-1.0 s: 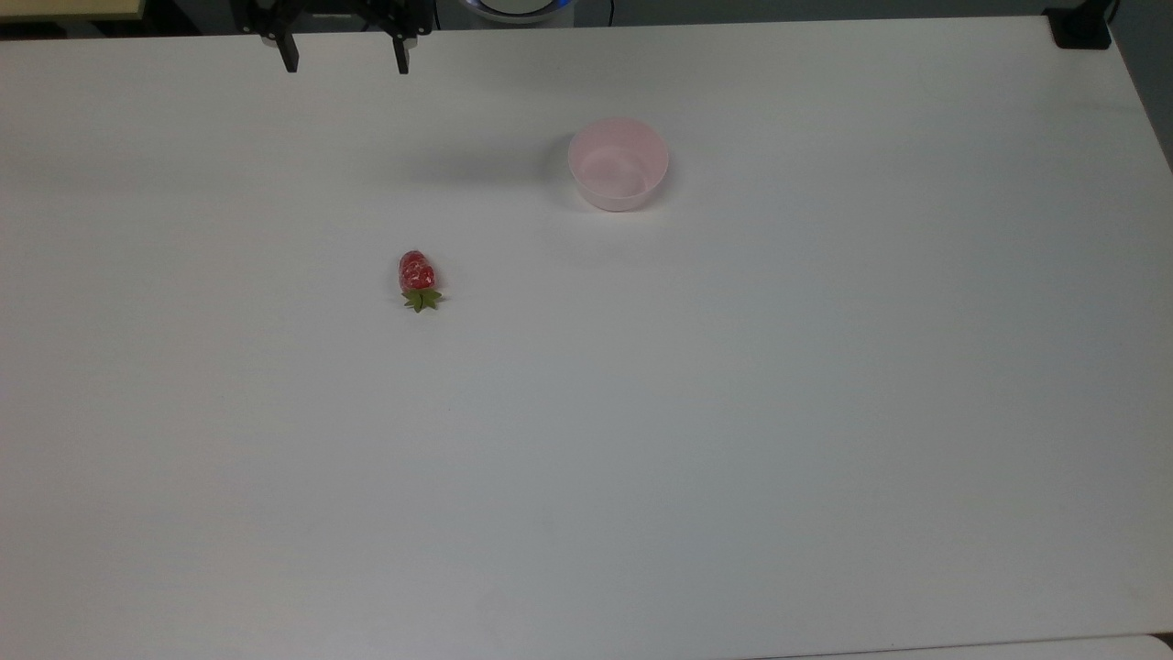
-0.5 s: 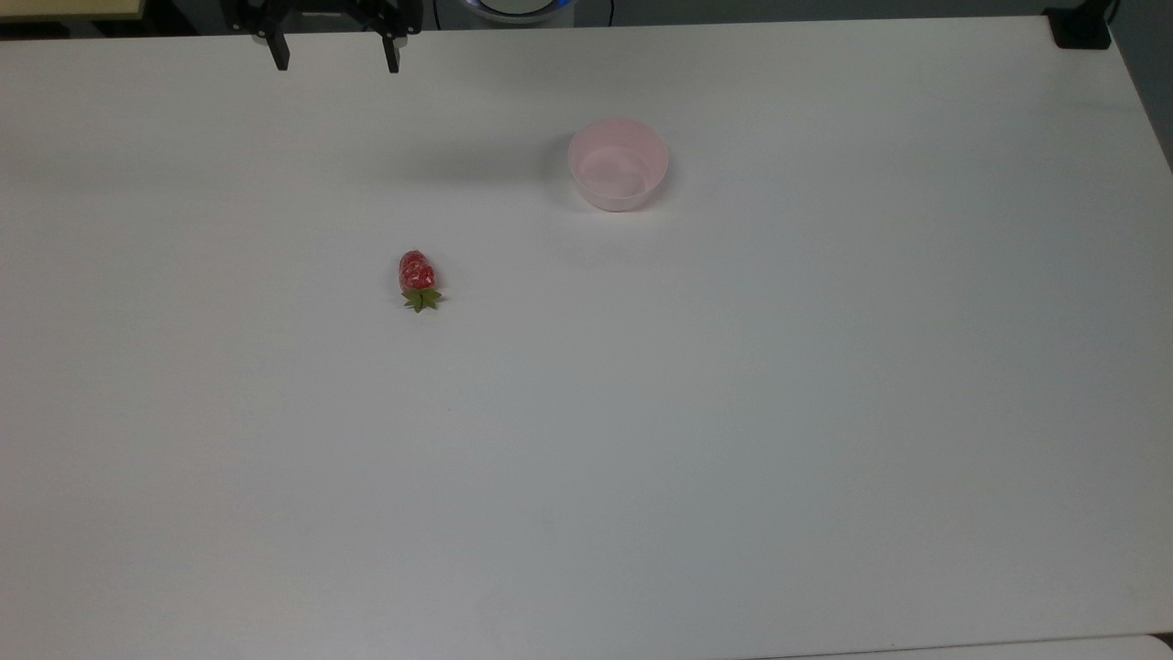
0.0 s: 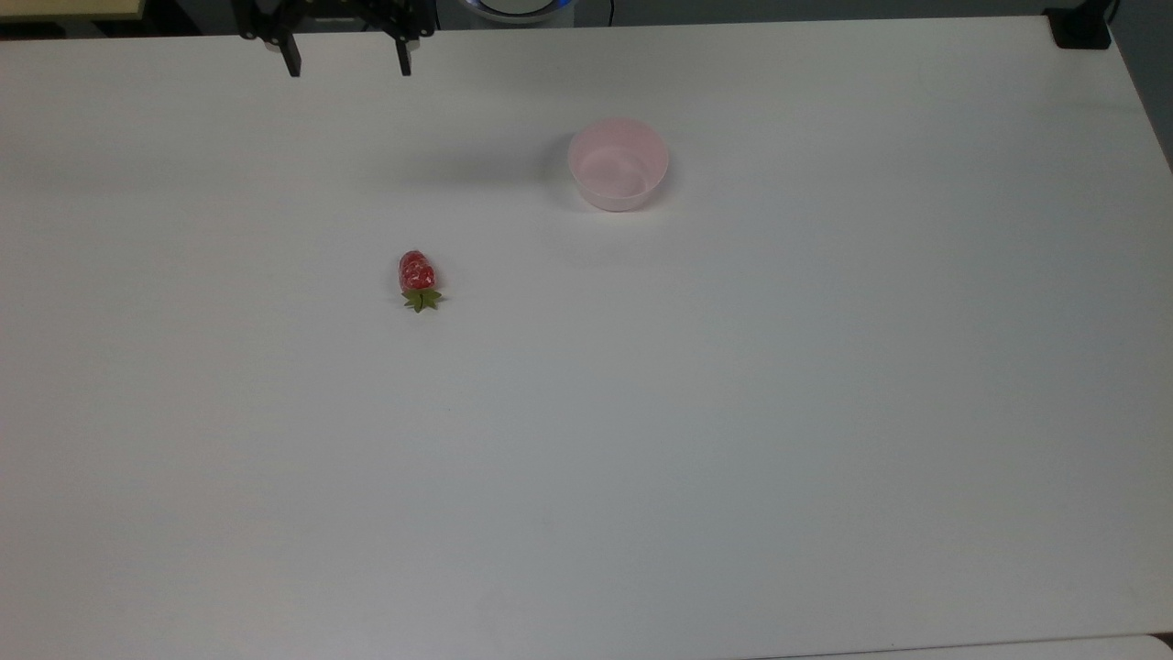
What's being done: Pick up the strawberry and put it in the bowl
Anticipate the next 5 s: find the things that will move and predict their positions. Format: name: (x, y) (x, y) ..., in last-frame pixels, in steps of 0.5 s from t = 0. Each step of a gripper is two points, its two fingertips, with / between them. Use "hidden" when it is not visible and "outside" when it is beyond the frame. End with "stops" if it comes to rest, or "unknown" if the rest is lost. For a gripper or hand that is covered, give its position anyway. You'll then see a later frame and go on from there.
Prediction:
red strawberry with green leaves: (420, 280) (420, 280) (420, 280) (420, 280) (419, 281) (412, 282) (408, 280) (389, 251) (400, 126) (524, 115) (589, 135)
gripper: (304, 70)/(402, 69) (324, 124)/(416, 118) (346, 244)/(426, 238) (363, 253)/(438, 246) (375, 270)/(437, 263) (389, 276)/(432, 270) (392, 276)/(427, 272) (370, 248)/(408, 243) (361, 109)/(401, 100) (511, 117)/(546, 105) (564, 123)/(595, 111)

